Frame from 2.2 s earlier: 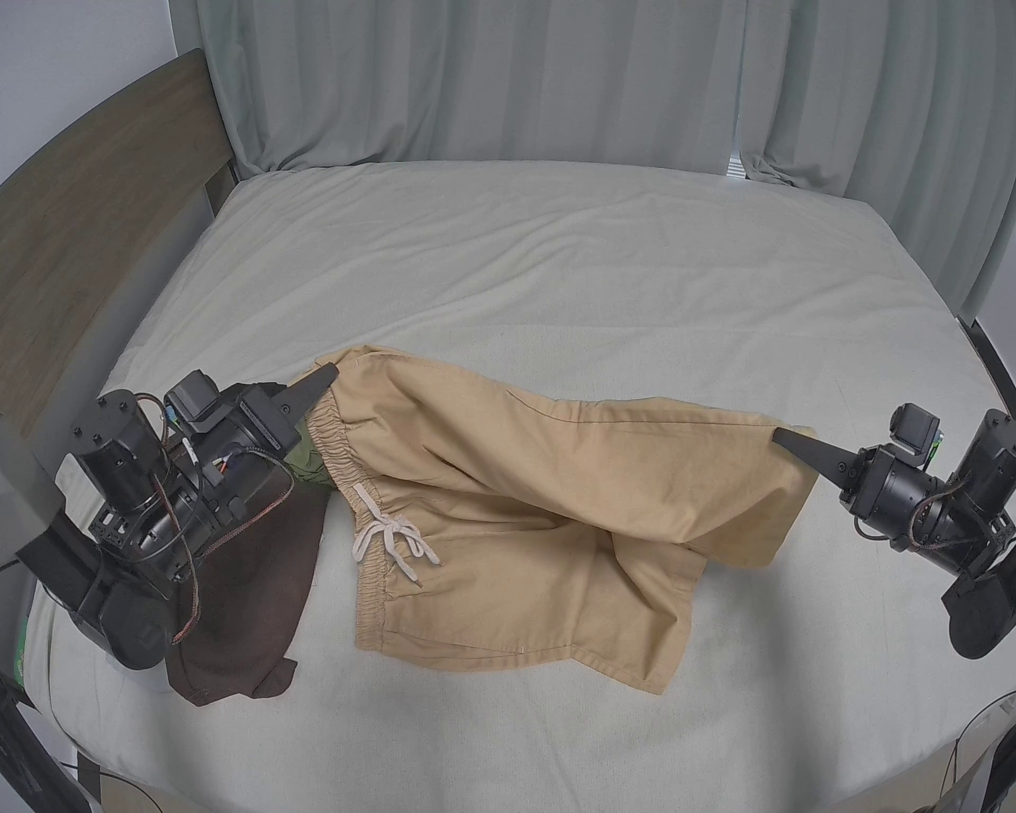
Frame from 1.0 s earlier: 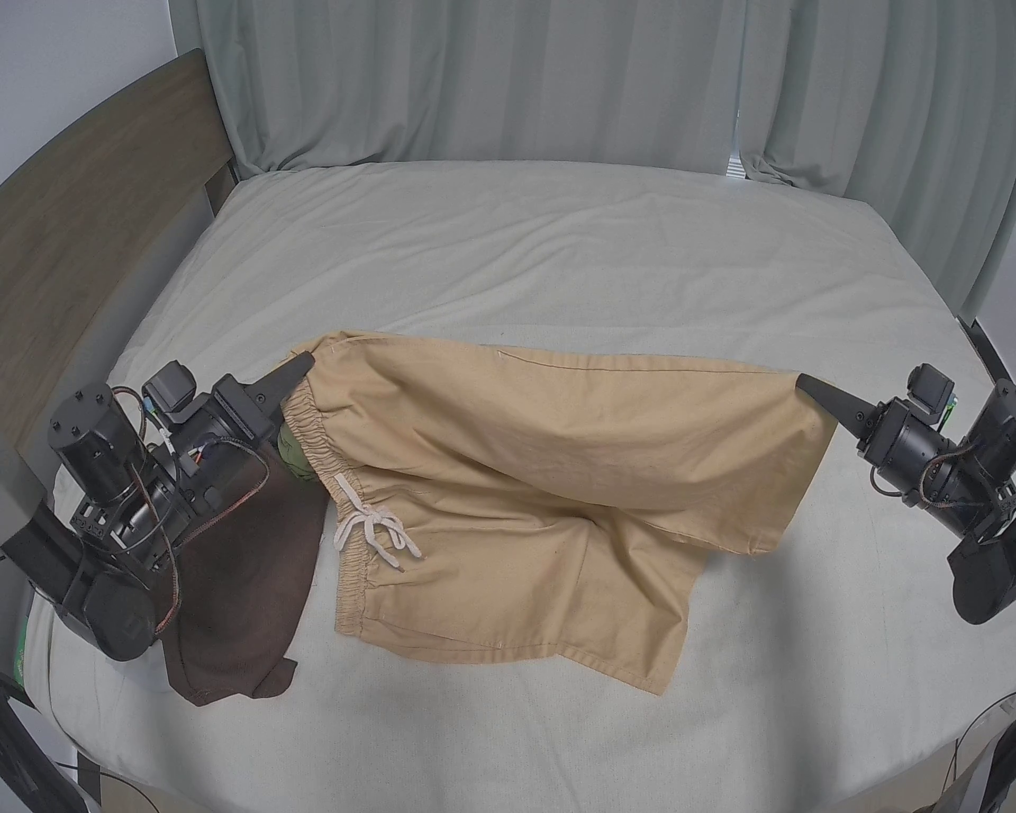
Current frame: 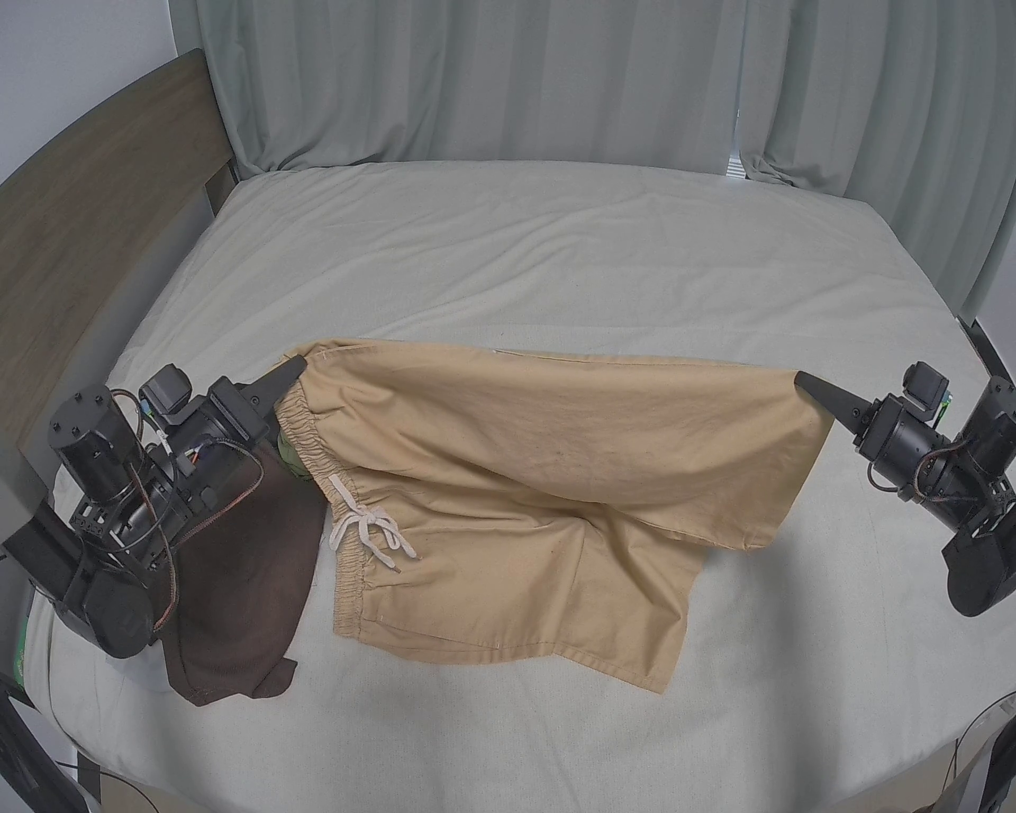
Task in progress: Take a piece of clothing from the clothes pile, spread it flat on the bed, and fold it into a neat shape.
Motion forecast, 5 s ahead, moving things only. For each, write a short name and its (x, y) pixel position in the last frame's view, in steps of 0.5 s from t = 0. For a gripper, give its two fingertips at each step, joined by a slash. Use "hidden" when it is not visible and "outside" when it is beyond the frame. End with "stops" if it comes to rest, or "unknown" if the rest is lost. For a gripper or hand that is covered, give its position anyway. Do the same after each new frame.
tan drawstring shorts: (540, 494) (540, 492) (537, 494) (536, 495) (535, 495) (535, 496) (534, 498) (531, 506) (526, 518) (524, 528) (524, 531)
robot's left gripper: (295, 363)/(297, 360) (304, 365)/(306, 362) (313, 369)/(315, 367) (315, 374)/(317, 371) (317, 368)/(319, 366) (334, 362)/(336, 360) (343, 363)/(345, 361) (351, 362)/(353, 360) (348, 375)/(368, 351) (348, 395)/(376, 360) (317, 425)/(350, 391)
robot's right gripper: (803, 373)/(803, 373) (790, 359)/(790, 360) (772, 355)/(773, 356) (771, 359)/(772, 360) (763, 359)/(763, 360) (749, 349)/(750, 350) (742, 347)/(743, 348) (734, 361)/(735, 362) (727, 355)/(732, 360) (718, 368)/(736, 386) (722, 417)/(746, 428)

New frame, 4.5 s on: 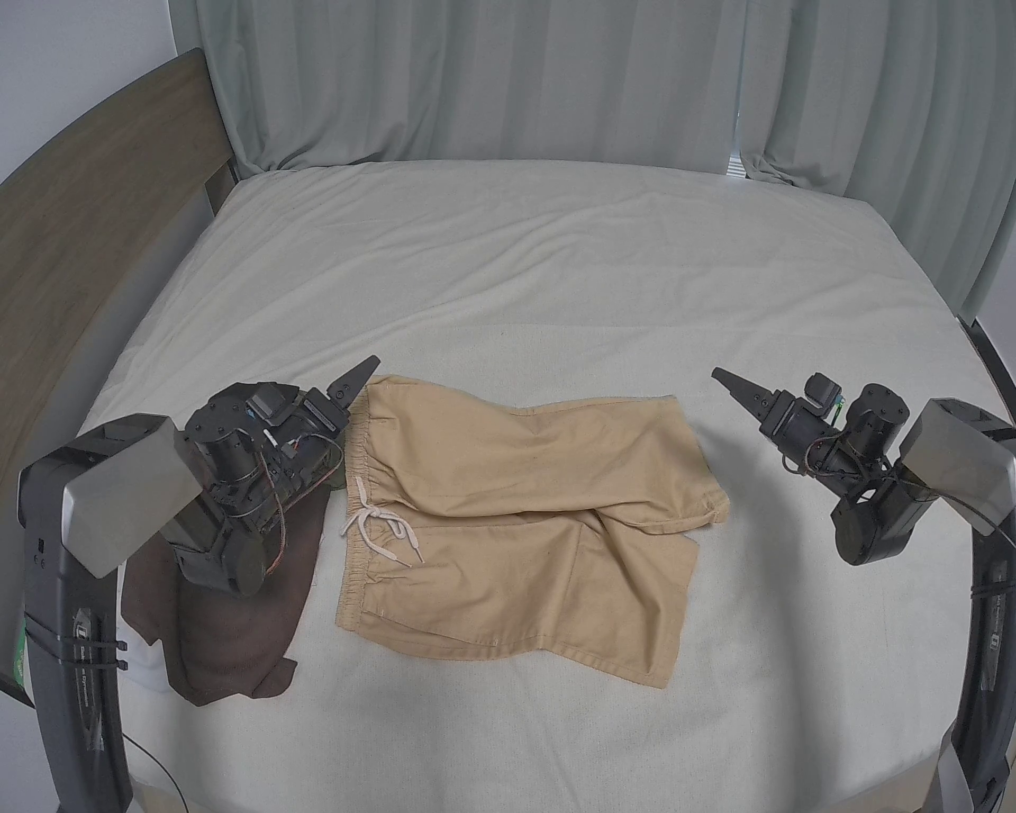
robot's left gripper: (347, 396)/(374, 362) (316, 426)/(349, 393) (304, 471)/(338, 451) (307, 498)/(351, 497) (313, 508)/(357, 509) (314, 510)/(358, 510) (316, 511)/(360, 511) (317, 512)/(361, 512) (319, 521)/(363, 521) (326, 563)/(369, 561) (333, 593)/(376, 589)
robot's right gripper: (718, 370)/(736, 389) (722, 420)/(747, 431) (722, 496)/(752, 501) (705, 542)/(740, 544) (679, 565)/(716, 569) (647, 547)/(684, 555) (651, 517)/(688, 524) (667, 508)/(705, 514) (667, 558)/(708, 553) stops

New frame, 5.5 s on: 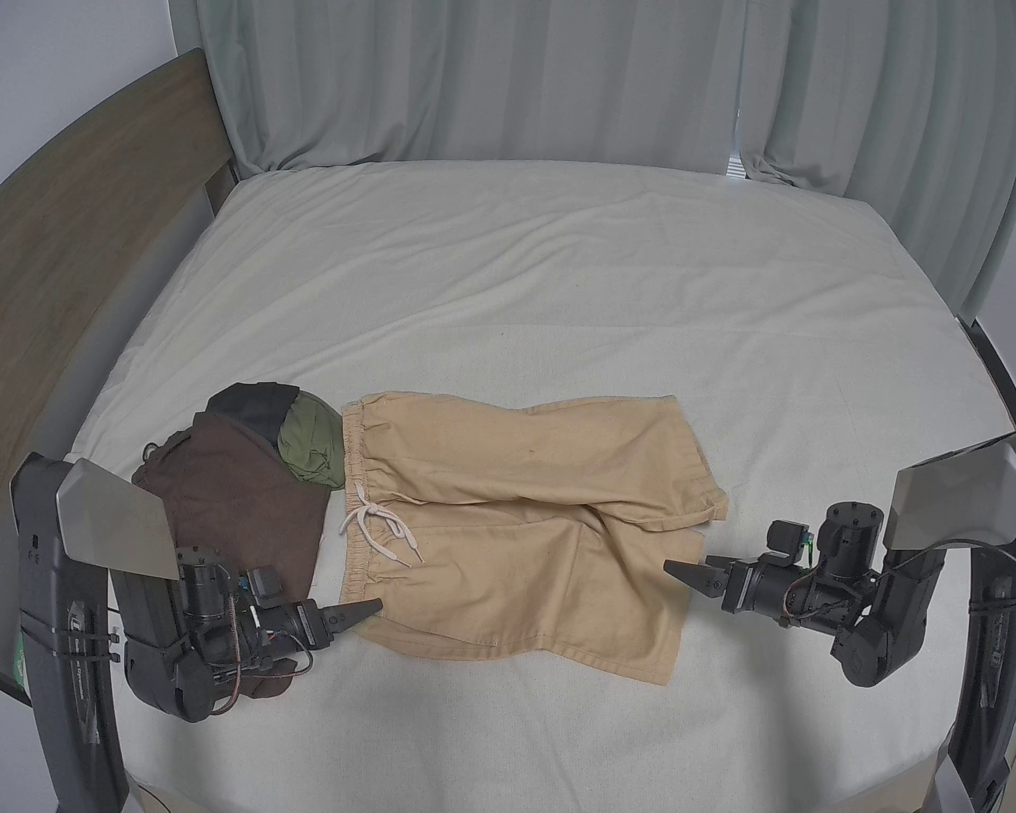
robot's left gripper: (337, 608)/(379, 603) (345, 607)/(382, 599) (359, 601)/(362, 600) (345, 600)/(360, 597) (341, 615)/(379, 606) (362, 613)/(366, 612) (361, 612)/(364, 611) (361, 611)/(364, 610) (361, 610)/(364, 610) (352, 597)/(355, 597) (347, 613)/(350, 612)
robot's right gripper: (669, 560)/(710, 555) (668, 561)/(709, 556) (667, 591)/(707, 585) (666, 610)/(706, 602) (666, 611)/(706, 602) (647, 665)/(688, 652) (639, 667)/(680, 653) (627, 675)/(668, 660) (650, 667)/(653, 666) (675, 665)/(677, 664) (694, 673)/(696, 672)

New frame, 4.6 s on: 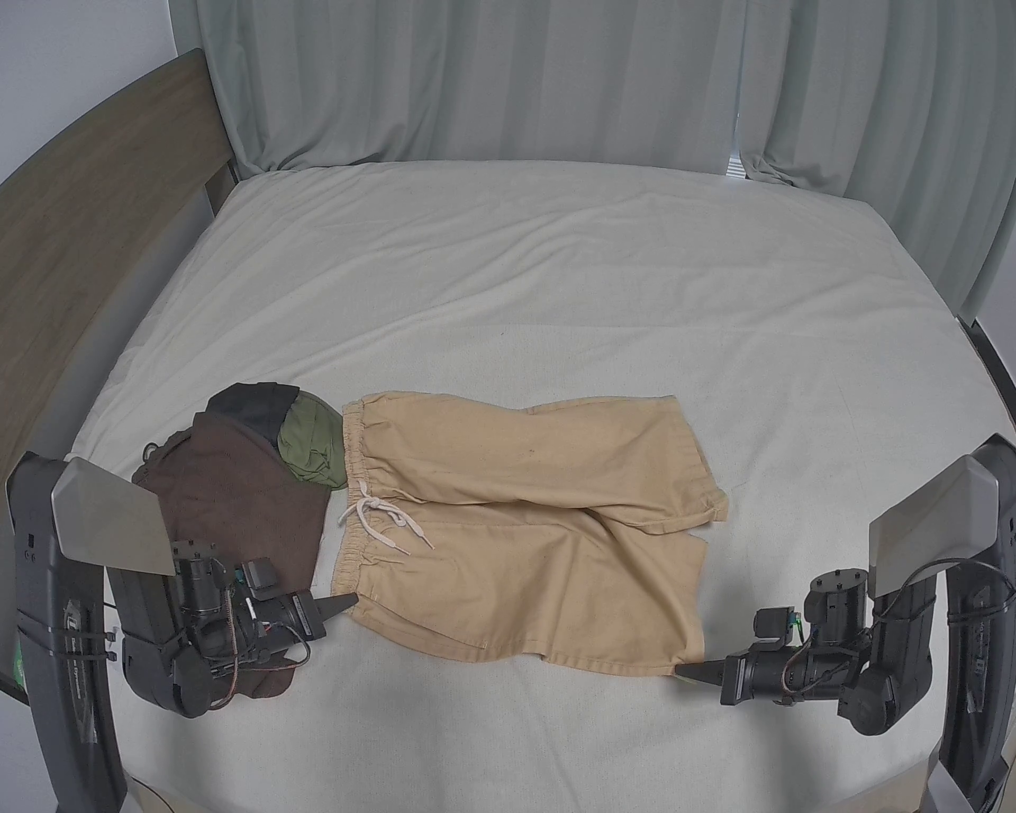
tan drawstring shorts: (525, 532) (529, 540) (532, 549) (532, 558) (533, 566) (535, 578) (534, 581) (533, 571) (535, 556) (539, 540) (544, 523)
robot's left gripper: (351, 597)/(354, 596) (346, 617)/(349, 617) (345, 635)/(348, 635) (341, 656)/(344, 656) (335, 661)/(339, 661) (331, 691)/(335, 692) (327, 699)/(330, 700) (328, 655)/(331, 656) (329, 609)/(332, 609) (327, 586)/(330, 586) (326, 557)/(329, 556)
robot's right gripper: (678, 666)/(681, 665) (699, 673)/(701, 673) (716, 682)/(718, 682) (719, 685)/(722, 684) (727, 715)/(729, 714) (736, 734)/(739, 733) (739, 729)/(741, 728) (740, 688)/(742, 687) (740, 629)/(742, 628) (744, 599)/(746, 599) (746, 544)/(748, 543)

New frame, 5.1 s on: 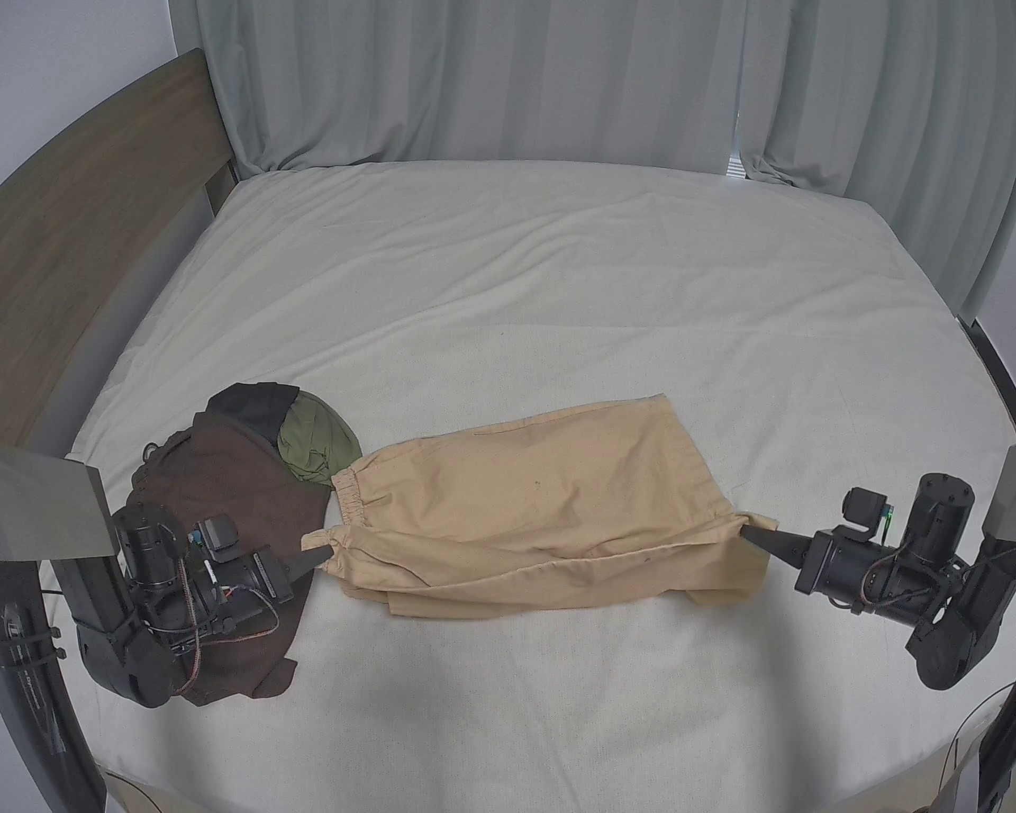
tan drawstring shorts: (544, 519) (549, 503) (551, 496) (550, 491) (549, 487) (546, 489) (543, 490) stops
robot's left gripper: (325, 550)/(327, 549) (320, 522)/(323, 521) (314, 507)/(317, 505) (310, 496)/(312, 493) (318, 491)/(320, 489) (333, 487)/(335, 484) (337, 486)/(339, 484) (335, 485)/(342, 479) (312, 486)/(341, 455) (306, 475)/(335, 443) (307, 468)/(341, 442)
robot's right gripper: (746, 526)/(748, 526) (749, 472)/(751, 472) (739, 429)/(741, 429) (734, 383)/(736, 384) (731, 383)/(732, 384) (718, 371)/(720, 373) (698, 379)/(699, 380) (689, 387)/(691, 388) (674, 370)/(706, 394) (679, 361)/(706, 386) (687, 431)/(709, 453)

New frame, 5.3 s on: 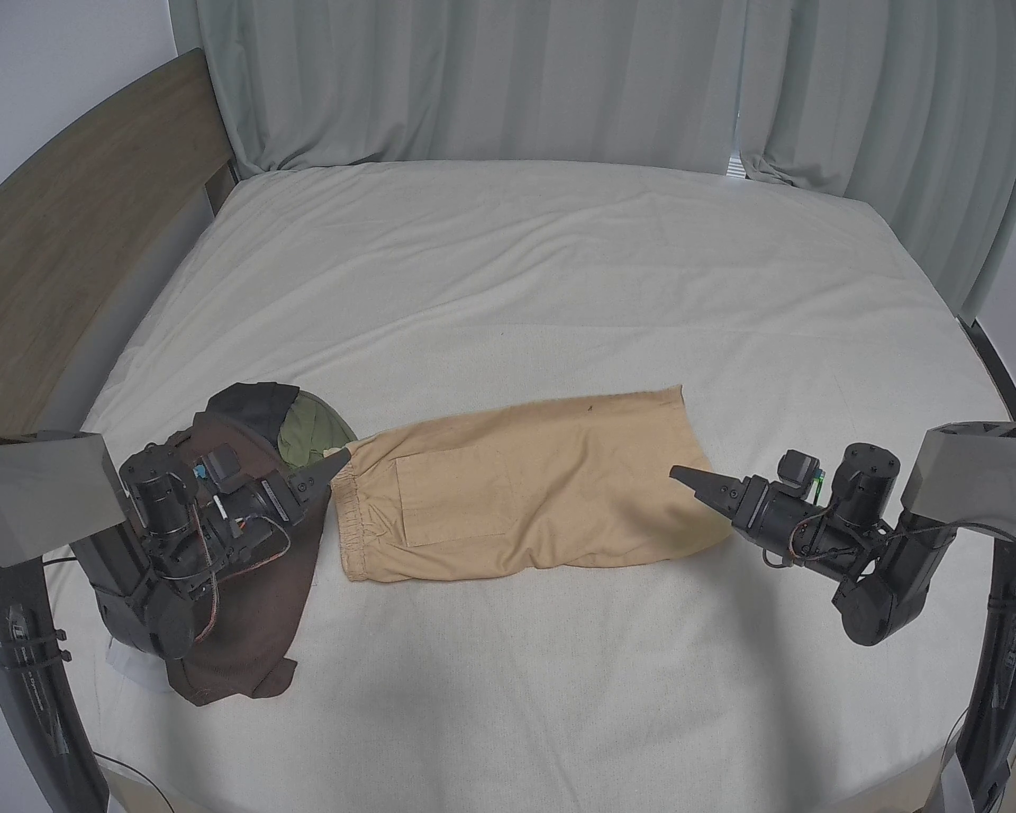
tan drawstring shorts: (537, 491) (537, 491) (537, 491) (537, 491) (537, 491) (537, 491) (541, 499) (546, 506) (569, 541) (583, 563) (584, 564)
robot's left gripper: (304, 468)/(346, 454) (303, 468)/(351, 462) (303, 470)/(350, 463) (303, 471)/(351, 464) (303, 472)/(351, 465) (305, 472)/(352, 466) (310, 478)/(357, 471) (339, 507)/(382, 502) (341, 513)/(382, 509) stops
robot's right gripper: (676, 466)/(700, 487) (661, 506)/(689, 526) (653, 538)/(682, 556) (640, 534)/(673, 553) (617, 511)/(646, 541) (615, 511)/(641, 537) (628, 530)/(630, 532) (646, 552)/(648, 553) (684, 602)/(686, 604) (695, 620)/(697, 621) (661, 672)/(710, 676)

